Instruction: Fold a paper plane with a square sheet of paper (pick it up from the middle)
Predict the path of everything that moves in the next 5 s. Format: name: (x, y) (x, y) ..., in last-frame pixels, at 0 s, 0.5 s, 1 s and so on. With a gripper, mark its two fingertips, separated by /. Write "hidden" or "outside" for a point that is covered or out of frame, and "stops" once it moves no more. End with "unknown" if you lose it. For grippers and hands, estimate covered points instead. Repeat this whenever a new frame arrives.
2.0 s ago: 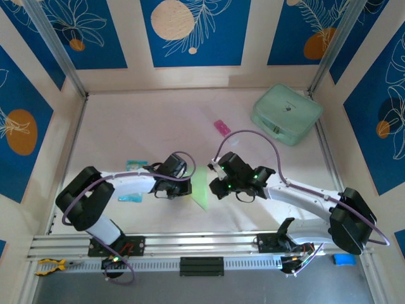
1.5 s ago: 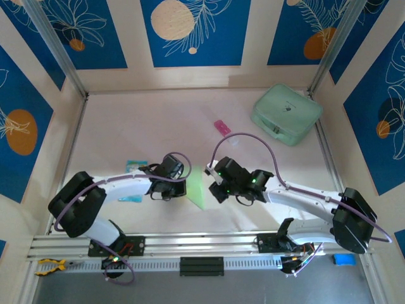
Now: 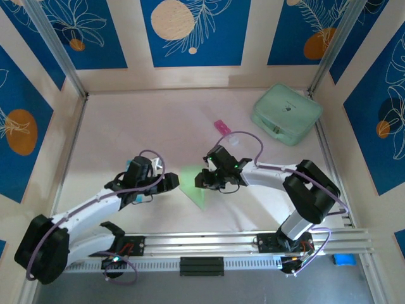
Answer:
robot's left gripper: (168, 184)/(178, 181) (174, 185)/(182, 181) (177, 182)/(186, 176) (185, 177)/(189, 174) (184, 174)/(185, 174) (183, 173)/(187, 170) (187, 168)/(188, 168) (185, 164)/(185, 164) (185, 167)/(187, 166) stops
robot's right gripper: (197, 185)/(202, 185) (197, 186)/(199, 186) (200, 185)/(201, 185) (202, 185)/(202, 186) (207, 180)/(213, 180) (209, 189)/(216, 186) (206, 198)/(213, 192) (203, 198)/(209, 191) (200, 194)/(205, 188) (199, 191)/(202, 187) (199, 189)/(202, 186)

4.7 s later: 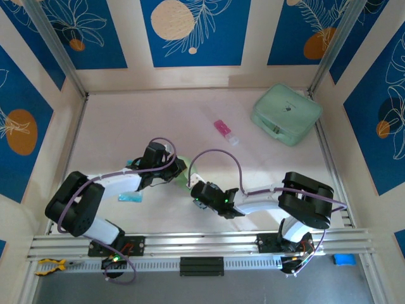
robot's left gripper: (186, 167)/(187, 167) (186, 167)/(187, 167) (187, 167)/(187, 167) (187, 167)/(187, 167) (187, 167)/(187, 167) (187, 168)/(187, 168) (186, 168)/(187, 168) (186, 168)/(187, 168) (179, 169)/(186, 164) (176, 169)/(182, 165) (181, 170)/(181, 170)

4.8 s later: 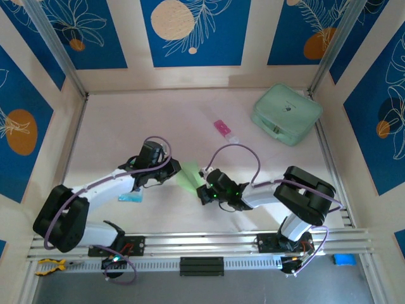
robot's left gripper: (179, 169)/(181, 168) (184, 173)/(184, 172) (195, 178)/(195, 177) stops

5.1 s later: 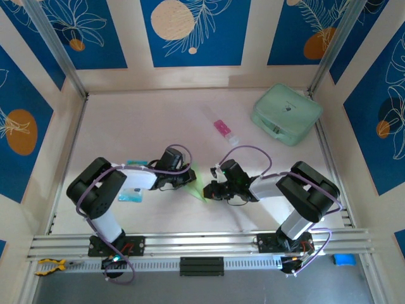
robot's right gripper: (203, 195)/(203, 195) (203, 196)/(204, 196) (203, 198)/(205, 199) (205, 199)/(206, 199) (207, 201)/(207, 201) (207, 202)/(208, 202) (211, 204)/(212, 204) (211, 199)/(211, 199) (196, 191)/(196, 191) (200, 197)/(200, 197) (203, 201)/(204, 201)

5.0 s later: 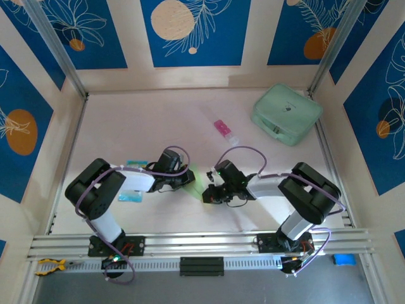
robot's left gripper: (193, 178)/(194, 178) (193, 178)/(194, 178) (193, 178)/(193, 178) (192, 179)/(193, 179) (194, 179)/(194, 179) (189, 178)/(189, 178) (179, 170)/(179, 169) (177, 160)/(177, 160) (192, 180)/(192, 180) stops
robot's right gripper: (203, 200)/(203, 200) (207, 202)/(207, 202) (194, 188)/(194, 188) (196, 193)/(197, 193) stops

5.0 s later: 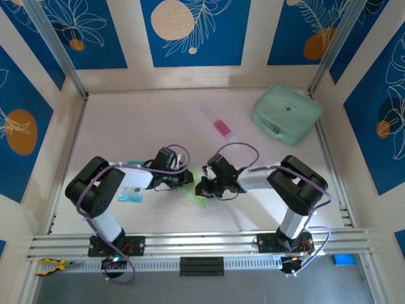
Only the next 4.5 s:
robot's left gripper: (193, 180)/(193, 180) (193, 181)/(193, 180) (192, 180)/(192, 180) (192, 180)/(192, 180) (198, 187)/(198, 187) (193, 185)/(193, 185) (184, 171)/(184, 171) (181, 169)/(182, 169) (177, 160)/(179, 159) (195, 174)/(197, 174)
robot's right gripper: (196, 194)/(196, 194) (204, 207)/(204, 207) (205, 201)/(206, 201) (201, 199)/(202, 200) (202, 200)/(202, 200) (202, 200)/(203, 200) (202, 200)/(203, 200) (205, 200)/(205, 200) stops

